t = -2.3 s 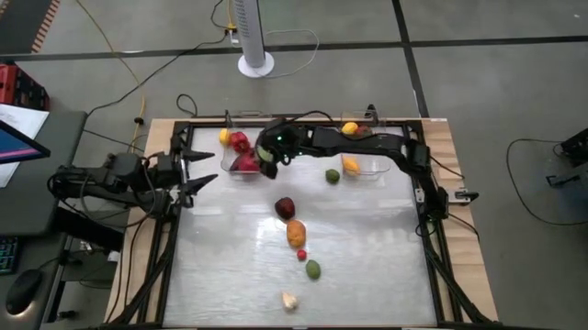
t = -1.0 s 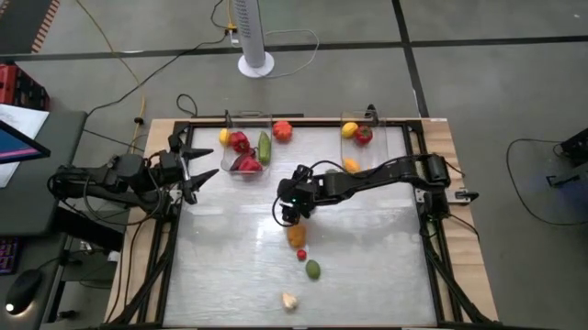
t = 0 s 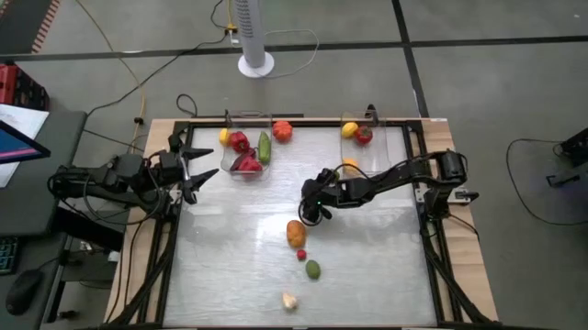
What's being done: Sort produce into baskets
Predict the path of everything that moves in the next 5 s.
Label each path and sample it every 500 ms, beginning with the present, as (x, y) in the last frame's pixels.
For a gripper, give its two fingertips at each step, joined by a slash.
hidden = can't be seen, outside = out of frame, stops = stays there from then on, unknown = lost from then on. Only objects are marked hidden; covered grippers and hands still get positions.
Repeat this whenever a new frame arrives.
robot's right gripper: (299, 203)/(309, 184) (301, 197)/(309, 181) (338, 150)/(353, 137) (339, 151)/(357, 136) (312, 202)/(320, 182) (322, 189)/(326, 171) (328, 186)/(331, 168) (333, 184)/(334, 170) (327, 181)/(327, 169) (333, 166)/(337, 153) (353, 157)/(362, 145)

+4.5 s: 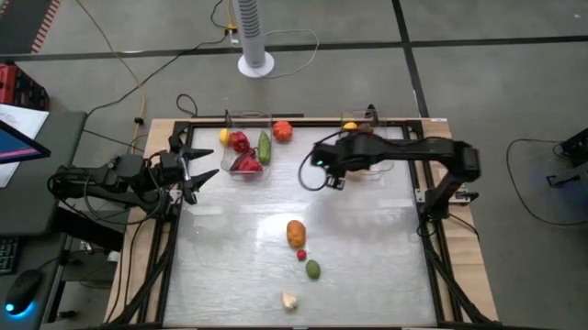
orange-brown potato: (296, 234) (296, 234) (296, 234) (296, 234) (296, 234) (296, 234) (294, 231) (290, 222) (275, 183) (259, 145) (246, 148)
robot's left gripper: (214, 152)/(219, 169) (215, 152)/(221, 169) (221, 154)/(226, 171) (263, 189)/(262, 208) (296, 214)/(291, 231) (304, 226)/(293, 244) (301, 228)/(292, 241) (295, 216)/(288, 227) (281, 170)/(281, 184) (258, 136)/(265, 150) (260, 134)/(266, 153)
robot's right gripper: (333, 166)/(337, 153) (353, 157)/(362, 145) (322, 195)/(329, 179) (331, 192)/(339, 175) (344, 165)/(353, 147) (343, 171)/(353, 153) (344, 174)/(353, 157) (344, 174)/(353, 157) (344, 164)/(354, 147) (340, 163)/(349, 146) (320, 189)/(325, 169)

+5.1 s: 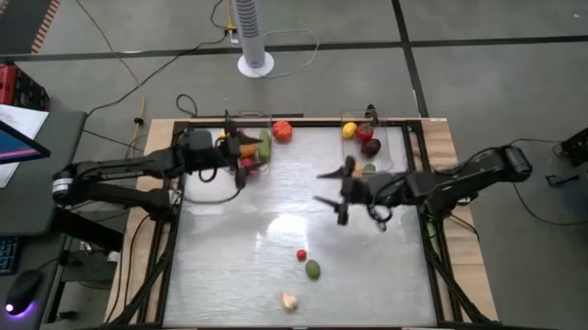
green avocado: (313, 270) (313, 270) (313, 269) (313, 268) (312, 268) (314, 264) (335, 217) hidden (348, 150) stops
robot's left gripper: (263, 141)/(267, 161) (248, 139)/(253, 159) (247, 142)/(251, 162) (248, 145)/(252, 165) (248, 146)/(252, 166) (248, 145)/(252, 164) (246, 143)/(250, 163) (242, 143)/(246, 163) (243, 149)/(247, 168) stops
robot's right gripper: (314, 198)/(318, 177) (309, 257)/(309, 237) (304, 280)/(305, 257) (313, 279)/(315, 255) (311, 276)/(314, 253) (311, 271)/(313, 254) (328, 232)/(332, 218) (358, 158)/(369, 148) (350, 167)/(364, 151) (304, 249)/(306, 227) (290, 267)/(291, 246)

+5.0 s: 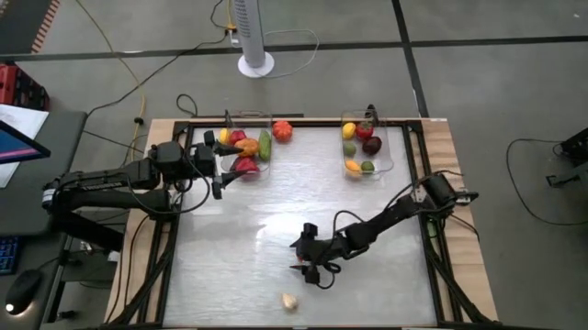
small red strawberry: (301, 255) (302, 254) (312, 232) (329, 196) hidden hidden (358, 159) stops
robot's left gripper: (243, 151)/(247, 170) (243, 150)/(247, 169) (243, 150)/(247, 169) (243, 150)/(247, 169) (243, 150)/(247, 169) (243, 151)/(247, 170) (251, 183)/(245, 204) (277, 240)/(267, 259) (293, 275)/(281, 291) (301, 293)/(287, 307) (302, 291)/(289, 306)
robot's right gripper: (290, 267)/(291, 246) (293, 263)/(293, 248) (299, 248)/(300, 240) (319, 197)/(322, 188) (344, 158)/(349, 151) (346, 162)/(357, 149) (321, 218)/(326, 199) (337, 200)/(344, 180) (340, 185)/(350, 168) (336, 189)/(346, 171) (336, 189)/(346, 171)

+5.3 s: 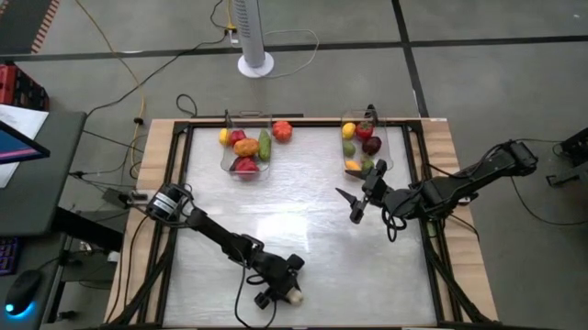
white garlic bulb: (294, 296) (289, 252) (263, 186) (252, 153) (260, 165) (260, 165) (262, 166) (263, 166) stops
robot's left gripper: (301, 292)/(293, 302) (293, 251)/(289, 259) (258, 157)/(261, 165) (240, 139)/(250, 152) (222, 127)/(233, 135) (209, 128)/(221, 133) (219, 128)/(230, 132) (220, 130)/(230, 134) stops

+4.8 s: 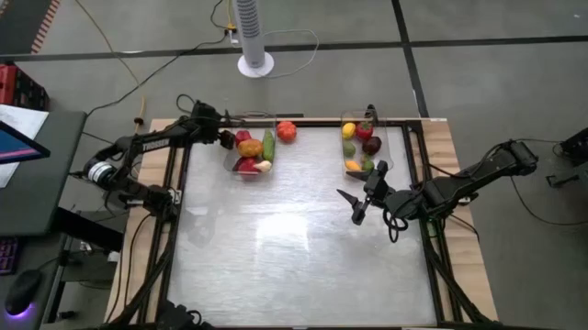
orange-brown potato: (251, 148) (256, 148) (252, 147) (260, 144) (264, 143) hidden hidden (264, 143) (264, 143) hidden (264, 143)
small red strawberry: (358, 159) (358, 159) (358, 159) (358, 159) (358, 159) (358, 159) (358, 159) (358, 159) hidden (370, 159) hidden
white garlic bulb: (264, 166) (271, 164) (267, 161) (275, 163) stops
yellow lemon: hidden (227, 138) (227, 138) (230, 133) (243, 131) (278, 138) (319, 140) (350, 141) (359, 156) (359, 157) hidden
red onion: (248, 167) (255, 166) (254, 164) (259, 166) stops
slender purple vegetable: (243, 160) (249, 160) (249, 159) (254, 159) stops
robot's left gripper: (218, 131)/(229, 136) (223, 133)/(234, 138) (224, 136)/(230, 140) (225, 134)/(231, 138) (234, 123)/(239, 128) (277, 137)/(280, 143) (323, 139)/(326, 145) (352, 137)/(355, 145) (347, 132)/(349, 147) (296, 130)/(299, 142) (248, 130)/(253, 143)
robot's right gripper: (337, 191)/(347, 173) (337, 192)/(347, 174) (337, 192)/(347, 174) (337, 192)/(347, 174) (337, 192)/(347, 174) (337, 190)/(347, 172) (346, 185)/(356, 166) (356, 179)/(365, 159) (354, 174)/(365, 155) (341, 182)/(351, 162) (306, 151)/(315, 136)

